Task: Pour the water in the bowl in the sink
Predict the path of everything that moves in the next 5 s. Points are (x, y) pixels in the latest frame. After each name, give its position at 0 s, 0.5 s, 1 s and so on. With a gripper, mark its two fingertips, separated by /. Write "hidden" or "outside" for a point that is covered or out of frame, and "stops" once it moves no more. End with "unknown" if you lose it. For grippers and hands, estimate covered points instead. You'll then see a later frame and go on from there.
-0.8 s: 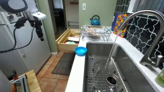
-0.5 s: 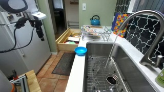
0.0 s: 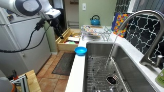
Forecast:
blue bowl: (81, 51) (81, 51) (81, 51) (81, 51) (81, 51) (81, 51) (80, 51) (82, 51) (90, 46) (94, 44) (99, 41)
gripper: (63, 39)/(63, 34) (70, 44)/(69, 39) (71, 45)/(70, 40) (76, 45)/(72, 41) (77, 49)/(73, 45) (77, 51)/(74, 48) (77, 50)/(76, 49) (78, 48)/(78, 47) (86, 43)/(86, 43) (91, 40)/(91, 40) (96, 36)/(95, 36)

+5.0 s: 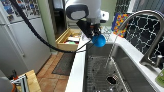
blue bowl: (99, 41) (103, 32) (103, 31) (102, 33) (95, 37) (90, 42) (85, 45) (84, 47) (82, 48) stops
gripper: (96, 36)/(95, 36) (100, 27)/(100, 27) (102, 26)/(102, 26) (102, 27)/(102, 26) (96, 31)/(95, 31) (86, 38)/(86, 37) (82, 42)/(82, 42) (80, 44)/(80, 43) (79, 44)/(78, 44) (80, 45)/(76, 43) (84, 37)/(77, 34)

